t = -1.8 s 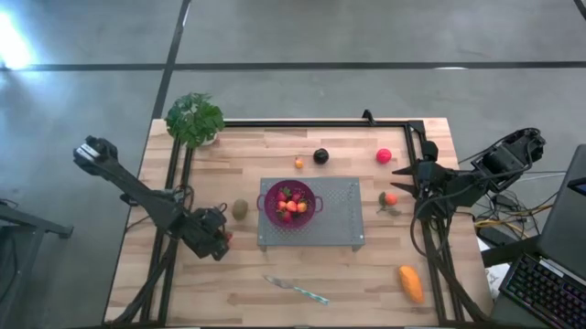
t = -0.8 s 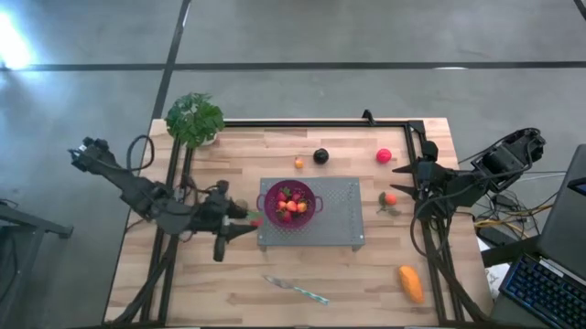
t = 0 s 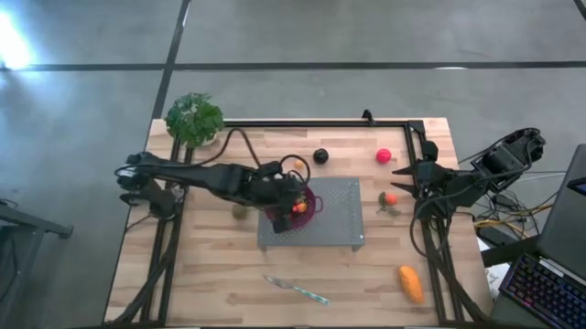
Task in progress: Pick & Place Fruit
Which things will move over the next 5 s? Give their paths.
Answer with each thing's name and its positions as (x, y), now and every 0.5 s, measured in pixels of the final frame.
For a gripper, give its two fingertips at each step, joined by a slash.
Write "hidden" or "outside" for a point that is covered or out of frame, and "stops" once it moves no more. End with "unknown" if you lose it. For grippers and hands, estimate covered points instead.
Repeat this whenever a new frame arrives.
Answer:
robot's left gripper: (292, 194)/(295, 202) (292, 195)/(294, 204) (292, 196)/(295, 208) (289, 186)/(293, 201) (259, 191)/(265, 208) (254, 221)/(257, 237) (251, 226)/(254, 240) stops
robot's right gripper: (391, 183)/(392, 174) (391, 184)/(392, 173) (391, 185)/(392, 172) (391, 184)/(392, 174) (396, 186)/(399, 176) (395, 190)/(399, 180) (395, 192)/(402, 182) (393, 195)/(401, 187) (392, 195)/(404, 189) (387, 196)/(399, 192) (388, 199)/(401, 196)

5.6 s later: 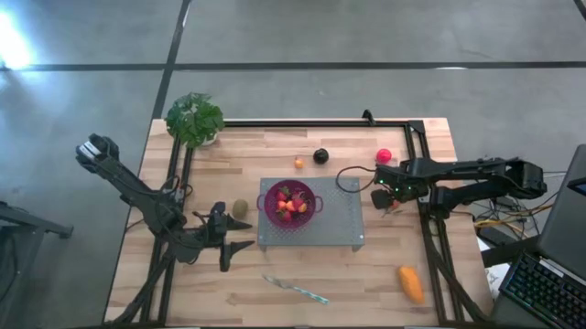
orange fruit with leaves: (393, 203) (395, 202) (399, 196) (393, 183) (365, 186) (344, 213) (337, 228) (324, 240) (309, 246) stops
robot's left gripper: (252, 226)/(254, 241) (252, 226)/(254, 241) (251, 226)/(253, 241) (251, 225)/(254, 240) (254, 225)/(257, 239) (277, 230)/(279, 247) (305, 242)/(309, 259) (316, 250)/(317, 263) (316, 252)/(317, 265) (317, 254)/(317, 266) (317, 261)/(317, 262)
robot's right gripper: (387, 204)/(397, 201) (387, 203)/(394, 201) (396, 197)/(403, 194) (388, 179)/(394, 175) (359, 177)/(361, 171) (342, 219)/(339, 210) (336, 236)/(332, 226) (323, 245)/(319, 236) (308, 250)/(304, 241) stops

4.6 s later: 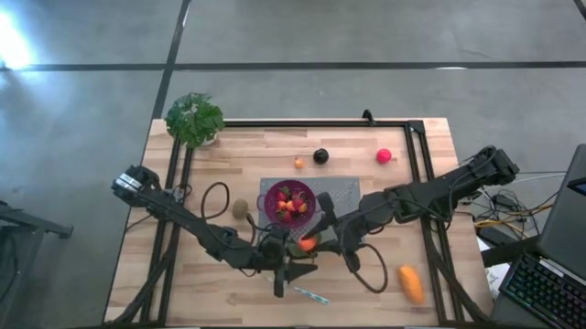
orange fruit with leaves: (307, 245) (307, 245) (305, 239) (283, 212) (278, 202) (288, 208) (288, 209) (286, 214) (284, 213) (279, 212) (276, 211)
robot's left gripper: (317, 255)/(317, 266) (317, 261)/(317, 262) (315, 259)/(315, 259) (288, 225)/(288, 225) (271, 199)/(271, 199) (275, 187)/(275, 187) (280, 191)/(280, 191) (279, 194)/(279, 194) (278, 194)/(278, 194) (278, 193)/(273, 193) (252, 180)/(254, 190)
robot's right gripper: (307, 249)/(303, 240) (307, 249)/(303, 240) (313, 243)/(307, 225) (348, 220)/(343, 196) (363, 180)/(367, 162) (369, 179)/(373, 163) (369, 181)/(372, 166) stops

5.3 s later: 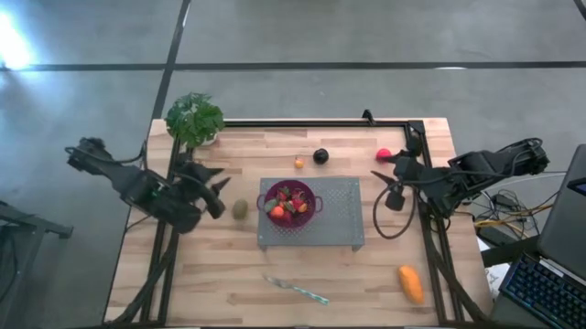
robot's left gripper: (224, 169)/(231, 177) (215, 159)/(221, 163) (231, 127)/(239, 131) (274, 119)/(286, 125) (288, 134)/(301, 137) (288, 141)/(301, 143) (290, 150)/(302, 151) (290, 154)/(302, 156) (289, 159)/(301, 161) (290, 161)/(300, 163) (291, 163)/(298, 164)
robot's right gripper: (372, 171)/(376, 160) (373, 151)/(378, 143) (375, 138)/(379, 133) (376, 137)/(380, 133) (381, 135)/(384, 132) stops

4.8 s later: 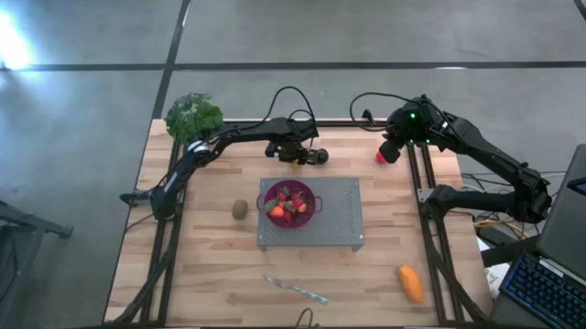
yellow-orange cherry: (298, 163) hidden hidden (278, 163) hidden hidden hidden (289, 194) stops
robot's left gripper: (291, 162)/(298, 163) (283, 154)/(289, 156) (277, 136)/(284, 139) (282, 184)/(287, 192) (293, 199)/(296, 207) (287, 191)/(290, 200) (289, 191)/(293, 205) (269, 179)/(275, 194) (256, 187)/(263, 205) (264, 220)/(267, 239) (249, 216)/(248, 235)

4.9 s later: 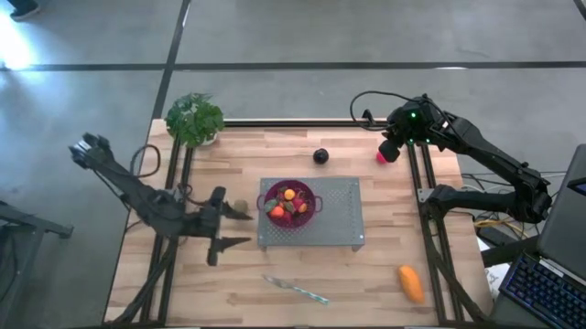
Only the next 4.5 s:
robot's left gripper: (253, 219)/(252, 238) (240, 211)/(239, 229) (230, 204)/(234, 217) (227, 196)/(234, 206) (227, 191)/(238, 200) (231, 194)/(243, 202) (236, 201)/(249, 210) (235, 209)/(247, 219) stops

